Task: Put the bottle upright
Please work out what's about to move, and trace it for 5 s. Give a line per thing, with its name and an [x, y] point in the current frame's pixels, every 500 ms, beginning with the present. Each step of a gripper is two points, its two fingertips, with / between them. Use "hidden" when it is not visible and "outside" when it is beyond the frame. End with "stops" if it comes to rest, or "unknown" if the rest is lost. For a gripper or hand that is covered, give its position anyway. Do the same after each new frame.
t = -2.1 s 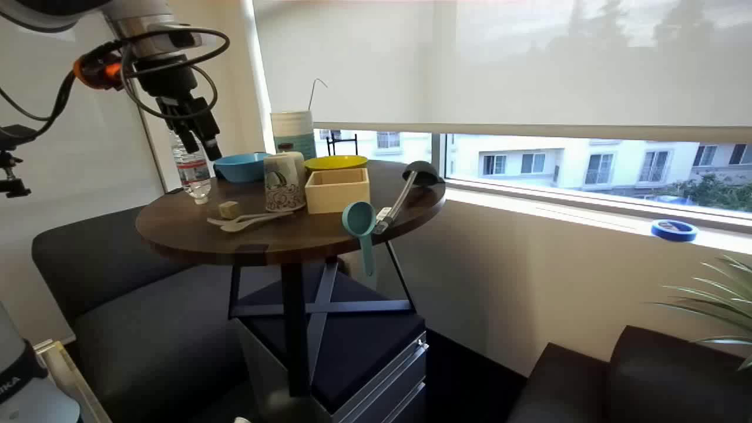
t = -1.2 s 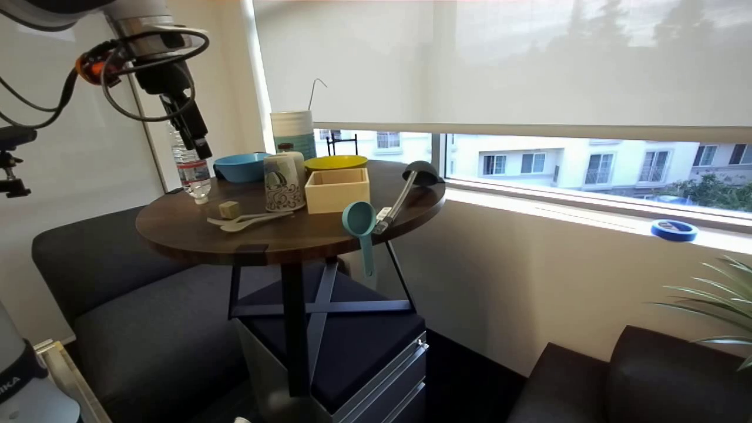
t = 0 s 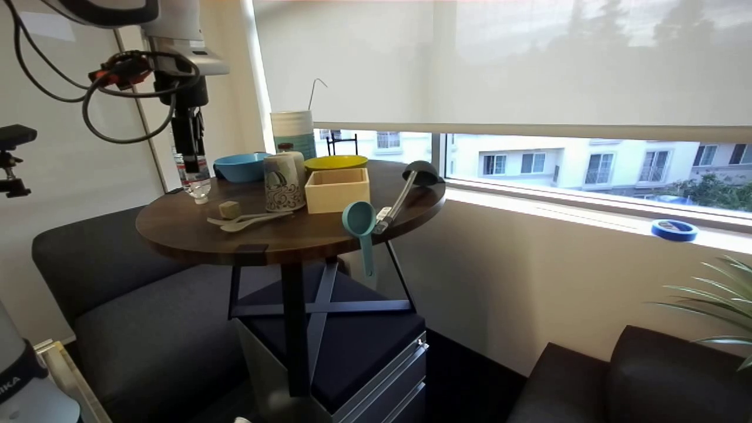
gripper: [195, 172]/[201, 156] [188, 176]/[207, 157] [193, 174]/[219, 158] [193, 177]/[221, 164] [187, 177]/[217, 165] [181, 180]/[211, 169] [173, 176]/[204, 167] [173, 177]/[204, 168] [176, 178]/[201, 170] stops

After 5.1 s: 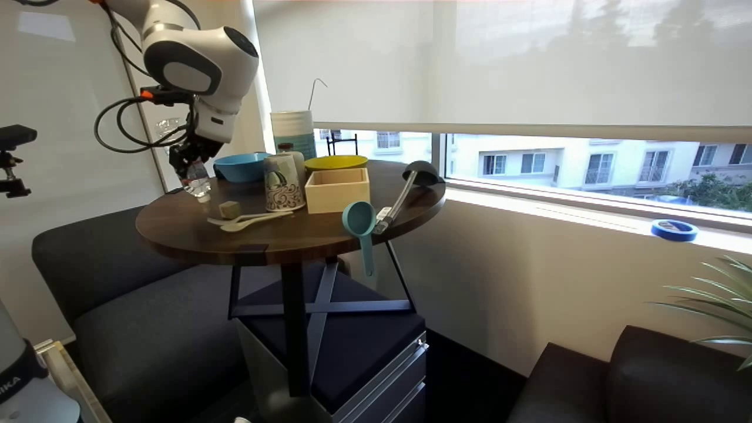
clear plastic water bottle: [187, 159] [185, 158] [181, 164] [186, 179] [191, 192] stops
gripper: [181, 177]/[195, 171] [188, 178]/[199, 172] [185, 180]/[196, 175] [192, 189]/[204, 184] [186, 194]/[209, 184] [190, 191]/[215, 179] [215, 190]/[234, 175] [230, 194]/[246, 179] [234, 200]/[250, 182] [226, 203]/[242, 188] [228, 203]/[237, 195]

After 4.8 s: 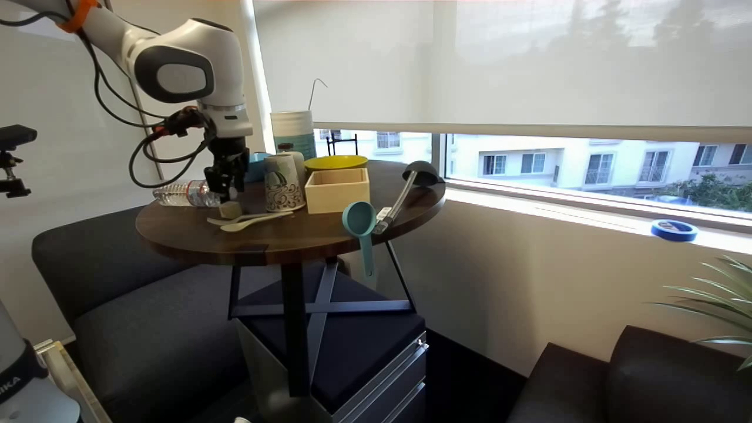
clear plastic water bottle: [193, 193] [192, 193] [188, 188] [184, 184] [189, 175] [195, 167] [200, 160] [204, 159] [206, 155] [209, 156] [211, 160]
gripper: [226, 204]/[239, 192] [228, 201]/[236, 195] [226, 198]/[233, 192] [221, 178]/[226, 173] [221, 158]/[225, 153] [222, 137]/[222, 133] [217, 126]/[215, 122] [214, 117]/[208, 116] [209, 115]/[202, 114] [211, 115]/[203, 115] [215, 121]/[207, 121]

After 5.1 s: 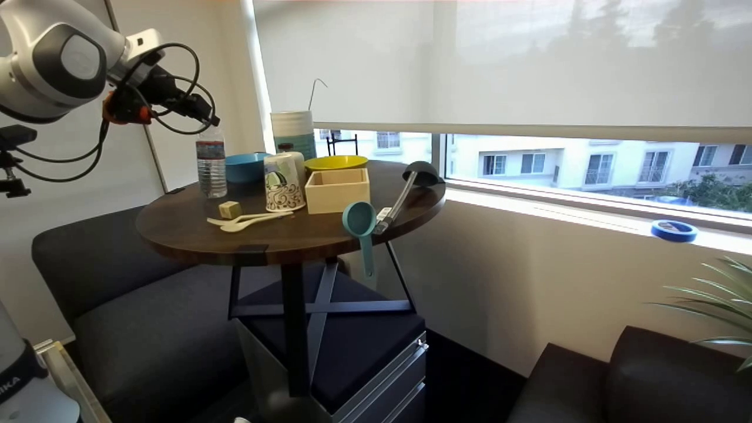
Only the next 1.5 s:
gripper: [216, 122]/[208, 121] [221, 118]/[203, 117] [216, 112]/[194, 107] [189, 98]/[171, 91]

